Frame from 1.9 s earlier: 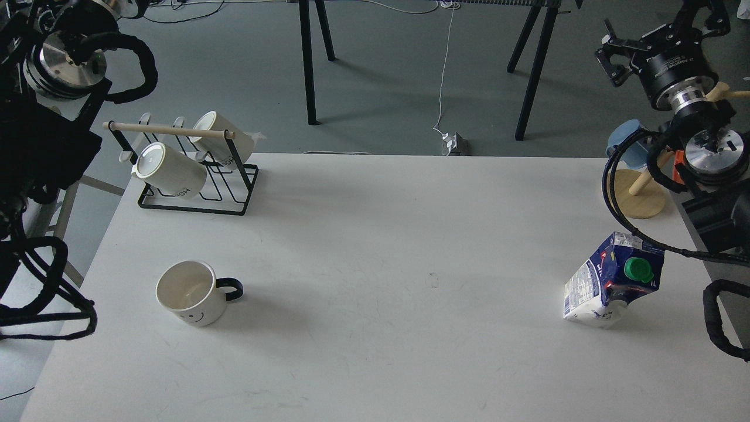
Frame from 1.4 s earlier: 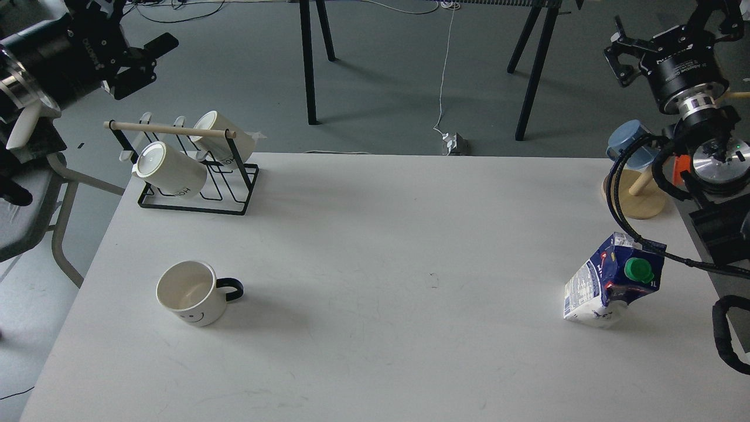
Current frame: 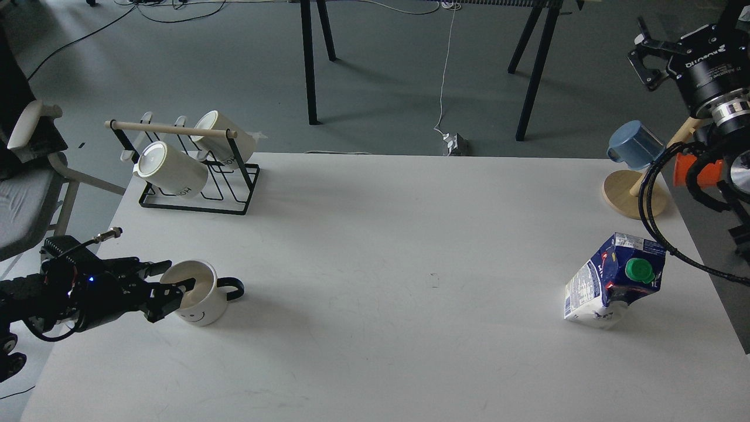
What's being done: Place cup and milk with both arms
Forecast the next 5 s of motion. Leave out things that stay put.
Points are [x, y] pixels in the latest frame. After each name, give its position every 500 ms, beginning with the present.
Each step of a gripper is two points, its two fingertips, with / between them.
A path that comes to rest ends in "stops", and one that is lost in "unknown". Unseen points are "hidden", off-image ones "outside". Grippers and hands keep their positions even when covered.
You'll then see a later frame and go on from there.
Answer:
white mug with black handle: [197, 293] [215, 277] [303, 260] [380, 268] [401, 288] [417, 305] stops
robot's left gripper: [187, 279]/[171, 269] [189, 270]/[188, 269] [300, 214]/[299, 213] [393, 262]/[392, 260] [417, 283]/[412, 273] [427, 274]/[406, 241] [424, 17]/[389, 31] outside outside outside outside
robot's right gripper: outside/[640, 23] outside/[639, 30] outside/[671, 24] outside/[687, 19] outside/[695, 14] outside/[702, 19] outside/[723, 22] outside/[725, 44] outside/[732, 120] outside/[745, 181] outside

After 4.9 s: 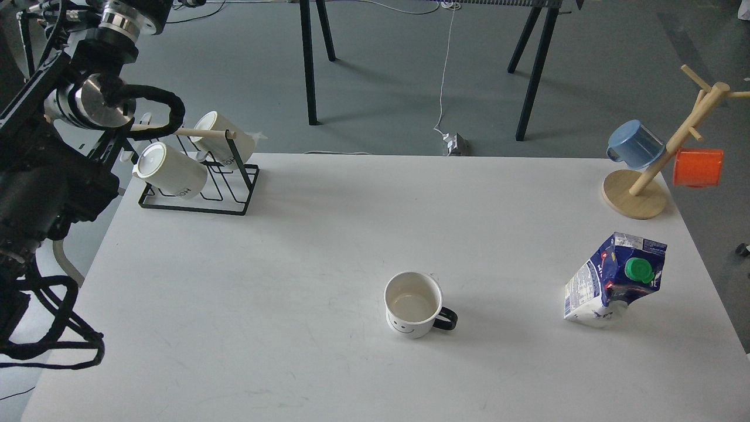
blue and white milk carton: [613, 280] [613, 280] [613, 280] [613, 280] [613, 280] [613, 278] [619, 279] [624, 277] [585, 266] [493, 265] [474, 265]
robot's right gripper: outside [738, 355]/[673, 370] [615, 336]/[560, 346] [625, 313]/[568, 320] [647, 307]/[587, 309] [632, 284]/[574, 286] [660, 282]/[613, 279] [642, 277]/[616, 276] [603, 256]/[581, 257] [500, 257]/[480, 262] [484, 257]/[463, 264]

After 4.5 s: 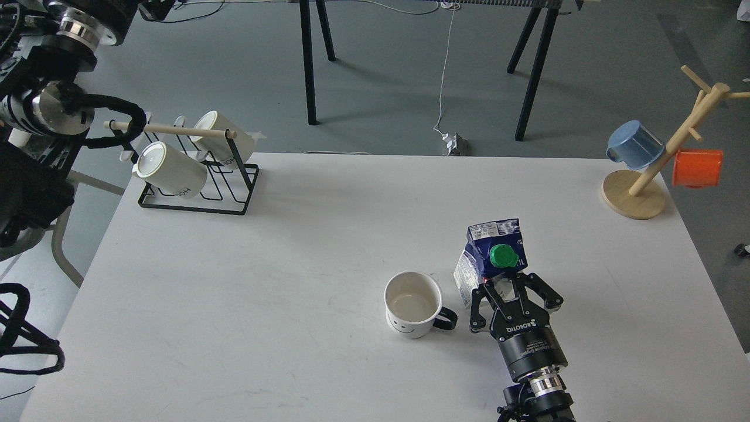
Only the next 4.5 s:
blue and white milk carton: [490, 266] [472, 265] [460, 268] [457, 270] [453, 270] [452, 271] [460, 270] stops
robot's right gripper: [498, 257]/[478, 262] [483, 257]/[462, 264] [459, 264]/[438, 273] [477, 266]/[430, 285] [469, 269]/[421, 291] [462, 259]/[411, 281] [484, 245]/[430, 266] [514, 213]/[456, 236] [652, 106]/[575, 135] outside/[696, 20]

